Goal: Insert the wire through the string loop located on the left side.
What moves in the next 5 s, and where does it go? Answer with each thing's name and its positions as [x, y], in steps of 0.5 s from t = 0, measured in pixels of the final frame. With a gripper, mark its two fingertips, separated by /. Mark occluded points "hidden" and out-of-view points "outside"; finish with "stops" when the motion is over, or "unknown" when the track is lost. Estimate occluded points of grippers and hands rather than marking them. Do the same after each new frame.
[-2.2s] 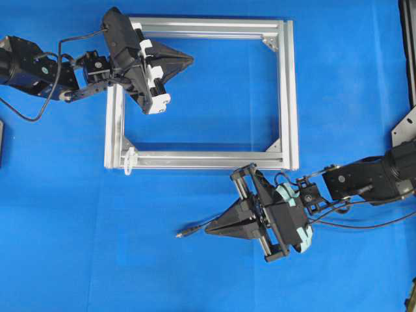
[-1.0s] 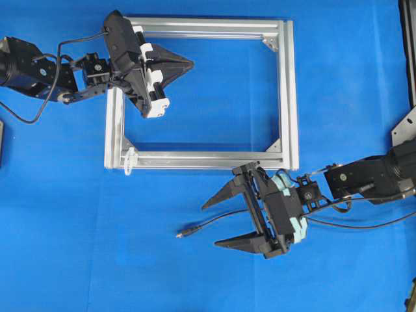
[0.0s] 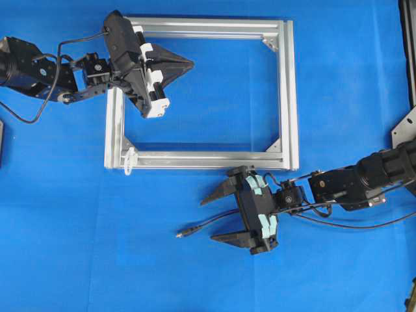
black wire with plug: [296, 215] [295, 221] [294, 220] [293, 217] [293, 218] [293, 218] [293, 217] [293, 209] [292, 189] [288, 188] [281, 191]
robot's right gripper: [212, 243]/[204, 206] [208, 225]/[208, 224] [207, 225]/[207, 224] [208, 222]/[207, 221] [209, 221]/[209, 220] [209, 221]/[209, 220] [209, 221]/[209, 220] [208, 196]/[208, 195] [206, 164]/[206, 163] [201, 164]/[201, 163] [175, 161]/[175, 160]

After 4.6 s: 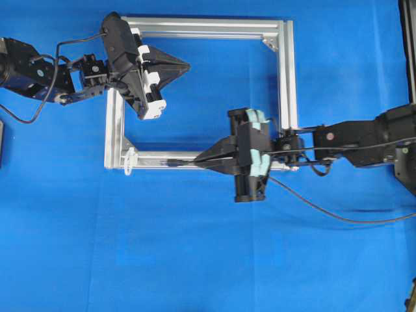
black wire with plug: [287, 190] [279, 192] [274, 193] [273, 192] [273, 192] [273, 192] [273, 192] [263, 195] [255, 197] stops
robot's left gripper: [184, 69]/[185, 71] [184, 69]/[185, 71] [184, 69]/[185, 72] [184, 69]/[185, 71] [184, 69]/[185, 71] [184, 69]/[185, 71] [184, 69]/[185, 71] [184, 69]/[185, 72] [184, 69]/[185, 71] [156, 72]/[157, 74] [100, 83]/[101, 85]
robot's right gripper: [196, 164]/[196, 164] [172, 161]/[172, 160] [169, 161]/[169, 160] [169, 161]/[169, 160] [169, 161]/[169, 160] [169, 161]/[169, 160] [169, 161]/[169, 160] [139, 163]/[139, 162] [131, 163]/[131, 163] stops

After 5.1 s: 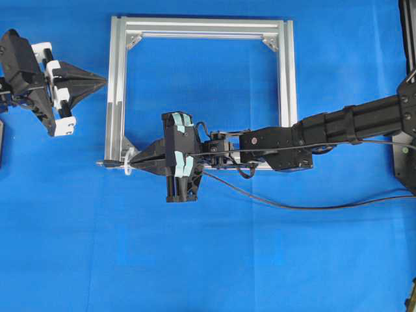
robot's left gripper: [98, 83]/[99, 86] [103, 125]/[103, 128] [100, 159]/[100, 162] [103, 142]/[97, 181] [106, 142]/[99, 186] [108, 145]/[101, 187] [108, 145]/[101, 187] [108, 145]/[102, 187] [108, 163]/[107, 169] stops
robot's right gripper: [131, 163]/[131, 163] [131, 163]/[131, 162] [131, 163]/[131, 162] [131, 163]/[131, 162] [131, 163]/[131, 163] [131, 163]/[131, 162] [131, 163]/[131, 162] [131, 163]/[131, 162] [131, 164]/[131, 163] [132, 164]/[132, 163] [134, 185]/[137, 143]

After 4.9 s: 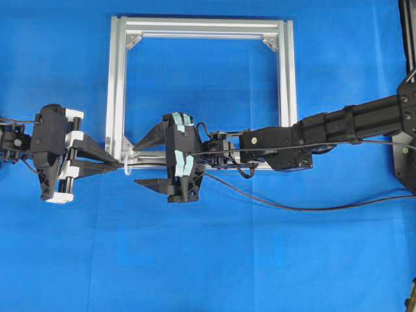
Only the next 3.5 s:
black wire with plug: [255, 198] [250, 198] [246, 198] [226, 198] [218, 197] [218, 197] [220, 195] [222, 193]
robot's left gripper: [108, 162]/[107, 169] [107, 162]/[107, 169] [90, 160]/[88, 167] [55, 151]/[53, 158] [34, 141]/[32, 149] [34, 143]/[32, 151] [40, 125]/[27, 172] [40, 125]/[27, 172]
robot's right gripper: [134, 183]/[136, 146] [134, 184]/[137, 142] [134, 184]/[137, 142] [134, 184]/[137, 142] [134, 184]/[137, 142] [134, 184]/[137, 142] [133, 184]/[136, 142] [127, 176]/[130, 130]

